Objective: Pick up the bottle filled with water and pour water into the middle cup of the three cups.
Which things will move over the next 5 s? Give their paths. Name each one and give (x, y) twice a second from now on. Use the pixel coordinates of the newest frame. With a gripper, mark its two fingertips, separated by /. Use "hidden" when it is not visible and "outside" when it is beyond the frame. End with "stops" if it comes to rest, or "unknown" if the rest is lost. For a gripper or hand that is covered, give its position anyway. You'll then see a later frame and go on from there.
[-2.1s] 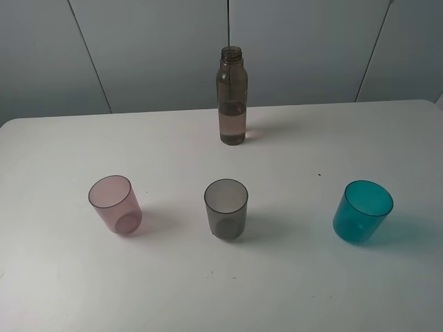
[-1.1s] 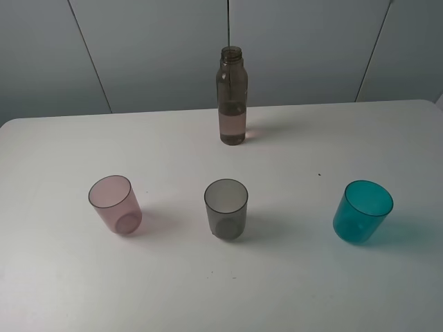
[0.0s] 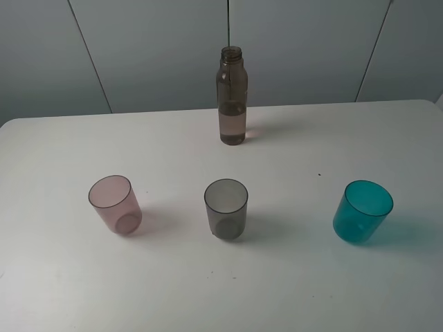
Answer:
black robot gripper: outside outside outside outside (337, 54)/(341, 50) (276, 105)/(280, 101) (255, 113)/(261, 107) (236, 119)/(247, 112) (227, 119)/(246, 111) (217, 118)/(246, 110) (216, 116)/(246, 108)

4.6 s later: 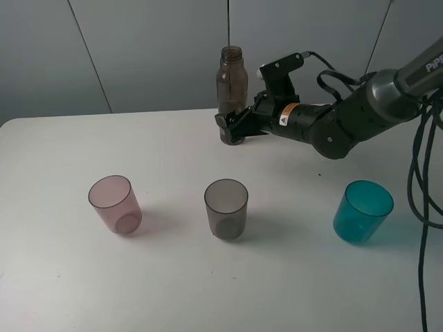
black robot gripper: (216, 118)/(246, 110) (216, 116)/(246, 108) (216, 113)/(246, 106) (216, 111)/(246, 105) (213, 111)/(243, 104) (210, 111)/(240, 104) (207, 111)/(238, 104) (206, 110)/(236, 103) (205, 110)/(235, 102) stops

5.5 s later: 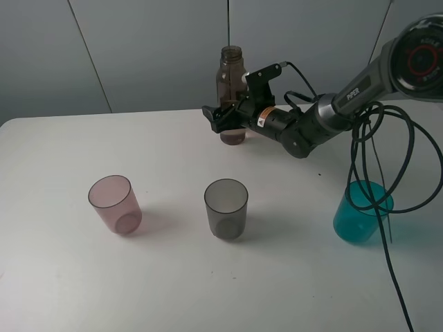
smoky brown translucent bottle: (232, 97) (232, 97) (230, 98) (230, 93) (240, 90) (255, 93) (252, 105) (254, 109) (259, 112) (262, 115) (259, 119)
black robot gripper: (203, 109)/(234, 102) (202, 108)/(234, 101) (205, 107)/(233, 100) (208, 102)/(234, 95) (218, 105)/(244, 90) (232, 113)/(259, 88) (238, 122)/(257, 84) (245, 128)/(251, 88) (251, 130)/(255, 89) (260, 132)/(258, 88) (261, 138)/(254, 91)

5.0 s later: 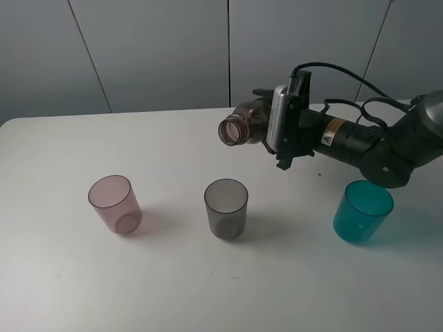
smoky brown translucent bottle: (259, 119) (259, 125) (259, 128) (259, 128) (259, 129) (260, 126) (262, 121) (262, 117) (261, 112) stops
black robot gripper: (261, 138)/(254, 91) (265, 142)/(250, 99) (268, 143)/(247, 103) (269, 139)/(247, 104) (271, 136)/(246, 104) (273, 131)/(245, 101) (274, 125)/(243, 98) (275, 119)/(242, 94) (273, 112)/(238, 90) (273, 107)/(236, 88) (272, 109)/(236, 87)

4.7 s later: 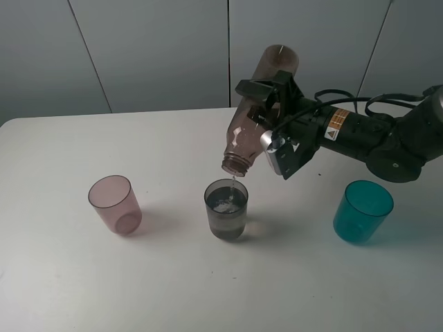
smoky brown translucent bottle: (260, 109) (259, 110) (260, 110) (287, 77) (311, 75) (315, 85) (311, 93) stops
black robot gripper: (273, 107)/(236, 88) (271, 110)/(235, 87) (255, 127)/(245, 83) (259, 95)/(291, 78) (284, 86)/(314, 76) (290, 92)/(317, 85) (284, 100)/(316, 92) (282, 100)/(319, 90) (308, 111)/(331, 105) outside outside

